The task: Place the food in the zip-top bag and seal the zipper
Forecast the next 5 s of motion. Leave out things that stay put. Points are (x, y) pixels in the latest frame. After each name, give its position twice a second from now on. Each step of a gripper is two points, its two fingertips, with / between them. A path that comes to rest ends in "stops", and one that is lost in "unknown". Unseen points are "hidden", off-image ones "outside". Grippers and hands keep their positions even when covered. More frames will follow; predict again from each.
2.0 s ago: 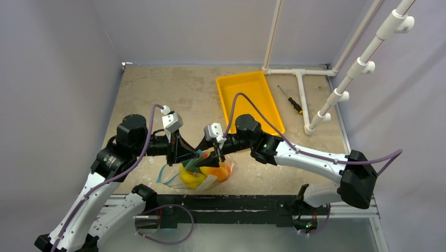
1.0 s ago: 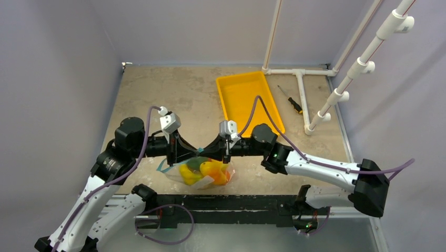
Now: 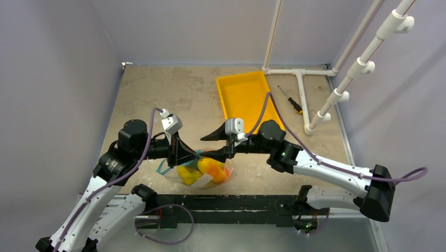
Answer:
robot's right gripper: (200, 154)/(201, 141) (196, 160)/(194, 147) (194, 160)/(193, 153) (194, 156)/(194, 156) (202, 144)/(202, 144) (206, 136)/(206, 136) (206, 136)/(210, 128) (201, 148)/(201, 138) (201, 161)/(200, 155) (202, 159)/(201, 153) (201, 158)/(200, 152)

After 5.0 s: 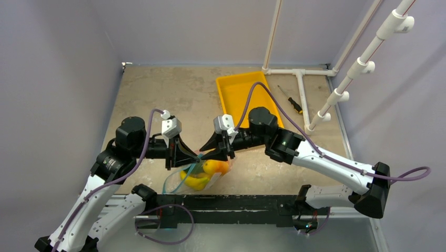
clear zip-top bag of toy fruit: (199, 173) (199, 172) (199, 171) (198, 171) (198, 172) (198, 173) (198, 172) (198, 169) (193, 166) (191, 167) (188, 174)
robot's left gripper: (200, 159)/(200, 159) (199, 159)/(199, 160) (199, 157)/(199, 158) (193, 160)/(193, 160) (195, 160)/(195, 161) (197, 160)/(197, 160) (197, 160)/(197, 160) (196, 154)/(196, 154) (187, 154)/(187, 155) (187, 156)/(188, 156) (191, 158)/(191, 158)
robot's right gripper: (201, 158)/(200, 151) (199, 157)/(198, 153) (198, 153)/(198, 153) (205, 132)/(205, 132) (203, 151)/(202, 136) (198, 157)/(196, 147) (197, 157)/(197, 155) (198, 148)/(198, 148) (203, 132)/(203, 132) (206, 129)/(208, 124) (205, 133)/(210, 113)

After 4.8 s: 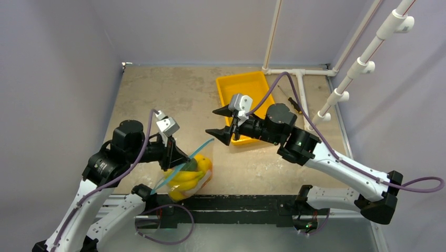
clear zip-top bag of toy fruit: (187, 175) (190, 172) (192, 171) (192, 171) (193, 170) (196, 163) (201, 155) (205, 146) (209, 140) (209, 144) (205, 154)
robot's left gripper: (190, 158)/(190, 159) (193, 157)/(193, 157) (194, 157)/(194, 157) (194, 156)/(194, 157) (194, 154)/(194, 154) (190, 148)/(190, 148) (181, 150)/(181, 150) (172, 150)/(173, 150) (166, 144)/(176, 150) (178, 127)/(188, 136) (191, 131)/(199, 142)
robot's right gripper: (206, 130)/(212, 113) (202, 142)/(204, 121) (200, 152)/(200, 133) (196, 158)/(196, 149) (198, 152)/(198, 152) (203, 140)/(203, 140) (211, 130)/(211, 130) (215, 125)/(215, 125) (219, 124)/(219, 124) (214, 131)/(214, 131) (210, 137)/(210, 137)

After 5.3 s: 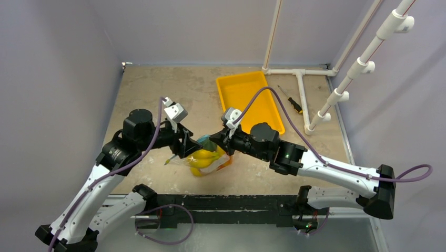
clear zip-top bag of toy fruit: (204, 156) (204, 157) (204, 154) (202, 144) (193, 125) (182, 112) (171, 111) (179, 118) (184, 123) stops
robot's left gripper: (195, 135)/(202, 146) (202, 142)/(203, 143) (203, 141)/(203, 141) (200, 131)/(200, 131) (189, 111)/(189, 111) (179, 91)/(179, 91) (175, 93)/(175, 93) (198, 114)/(198, 114) (202, 129)/(210, 131) (206, 138)/(223, 145) (186, 126)/(208, 131)
robot's right gripper: (210, 137)/(210, 137) (208, 137)/(208, 137) (208, 137)/(208, 137) (210, 132)/(215, 126) (227, 119)/(237, 112) (232, 121)/(243, 113) (228, 128)/(239, 119) (226, 133)/(238, 123) (223, 136)/(238, 125) (227, 130)/(244, 127) (230, 126)/(248, 127)

